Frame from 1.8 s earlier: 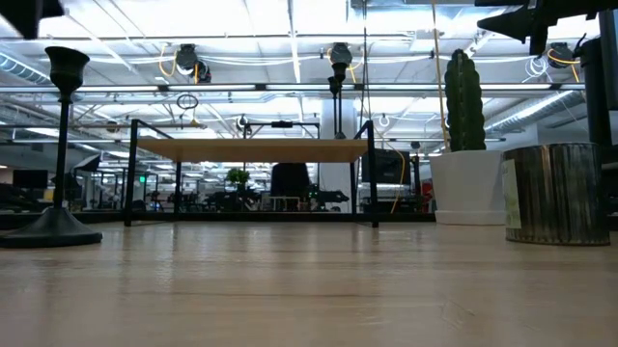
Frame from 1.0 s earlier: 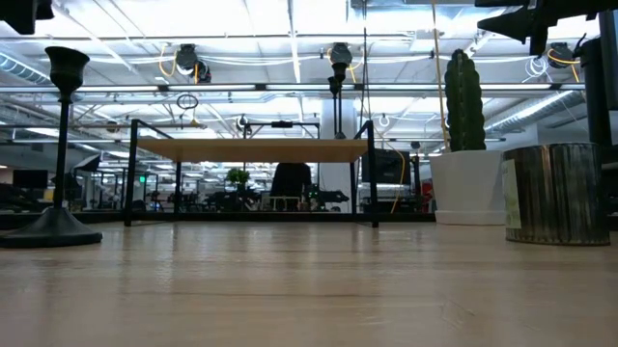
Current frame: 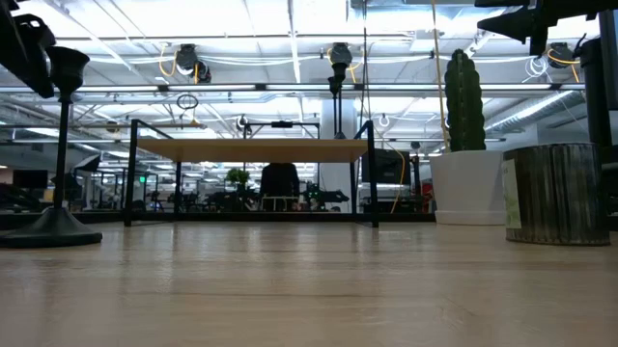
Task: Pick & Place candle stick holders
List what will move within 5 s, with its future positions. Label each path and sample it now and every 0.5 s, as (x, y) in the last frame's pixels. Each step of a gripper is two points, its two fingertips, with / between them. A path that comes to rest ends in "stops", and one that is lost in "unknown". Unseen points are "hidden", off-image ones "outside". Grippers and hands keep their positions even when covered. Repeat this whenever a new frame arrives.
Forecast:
black candlestick holder: (61, 148) (61, 148) (61, 148) (61, 148) (64, 148) (79, 148) (163, 107) (249, 59) (276, 54) (289, 60) (295, 69)
robot's left gripper: (51, 98)/(26, 77) (77, 105)/(63, 94) (87, 96)/(80, 79) (90, 94)/(86, 78) (89, 91)/(87, 83) (99, 92)/(99, 83) (162, 57)/(166, 43) (240, 8)/outside outside (287, 16)/(297, 14) (288, 40)/(297, 37)

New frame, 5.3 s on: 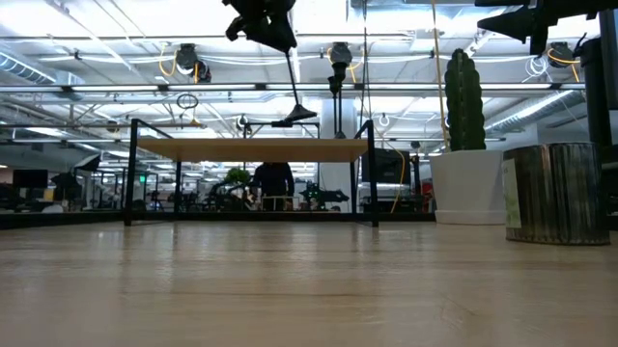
black candlestick holder: (293, 78) (296, 95) (296, 101) (297, 103) stops
robot's left gripper: (286, 49)/(295, 45) (293, 72)/(303, 68) (296, 78)/(306, 74) (296, 76)/(307, 72) (298, 75)/(309, 70) (297, 75)/(311, 70) (298, 70)/(317, 62) (292, 43)/(313, 33) (265, 9)/outside (207, 1)/outside (99, 10)/outside

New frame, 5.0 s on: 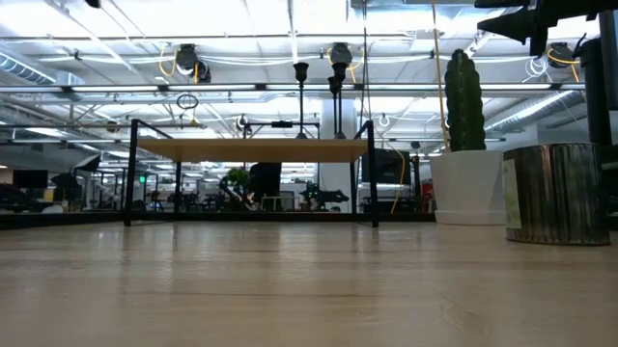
robot's left gripper: (99, 10)/outside (19, 53)/(32, 30) outside outside outside outside outside outside outside outside outside

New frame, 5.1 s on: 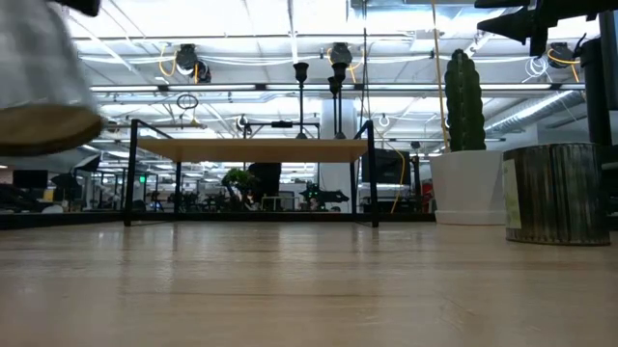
ribbed silver candle cup: (25, 73) (169, 39) (222, 34) (230, 48) (220, 68) (211, 88) (203, 111) (200, 123) stops
robot's left gripper: (21, 81)/(21, 81) (157, 42)/(157, 42) (201, 38)/(201, 38) (215, 43)/(215, 43) (207, 51)/(207, 51) (190, 70)/(190, 70) (188, 102)/(188, 102) (185, 115)/(185, 115) (185, 115)/(185, 115) (183, 116)/(183, 116) (186, 122)/(186, 122)
robot's right gripper: (474, 7)/(475, 26) (474, 7)/(475, 26) (474, 7)/(475, 26) (474, 7)/(475, 26) (474, 7)/(475, 26) (474, 7)/(475, 26) (474, 8)/(475, 27) (470, 19)/(472, 37) (467, 21)/(470, 40) (467, 26)/(470, 42) (467, 34)/(471, 50)

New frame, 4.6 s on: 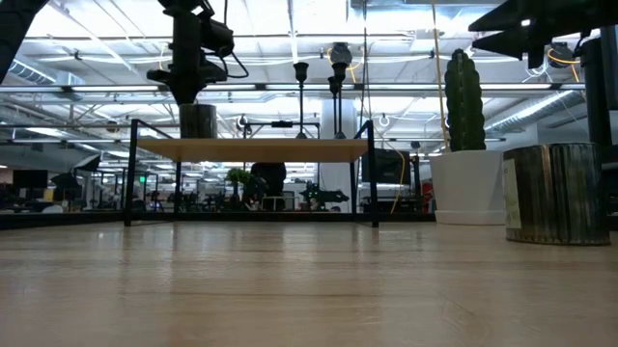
robot's left gripper: (183, 116)/(183, 116) (187, 124)/(187, 124) (188, 126)/(190, 126) (185, 123)/(192, 123) (179, 105)/(187, 104) (175, 71)/(184, 69) (183, 20)/(190, 12) outside (193, 12)/outside (173, 43)/(172, 25) (156, 14)/outside

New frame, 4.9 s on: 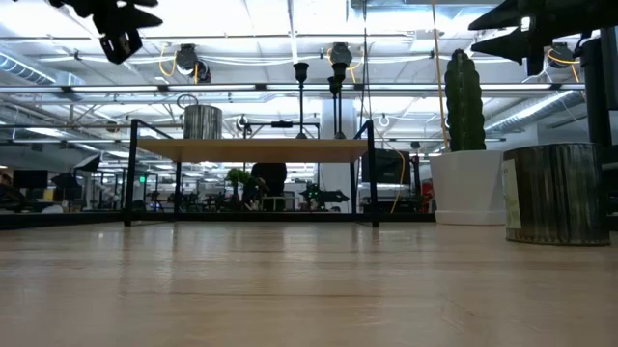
robot's left gripper: (164, 25)/(159, 8) (134, 12)/outside (125, 44)/(112, 26) (127, 64)/(112, 48) (123, 65)/(106, 48) stops
robot's right gripper: (467, 29)/(470, 48) (471, 12)/(467, 36) (471, 13)/(468, 37) (471, 12)/(467, 37) outside/(470, 5) outside/(460, 7) outside/(441, 11) outside/(449, 30) (474, 34)/(474, 60) (489, 58)/(493, 80) (501, 75)/(507, 95)

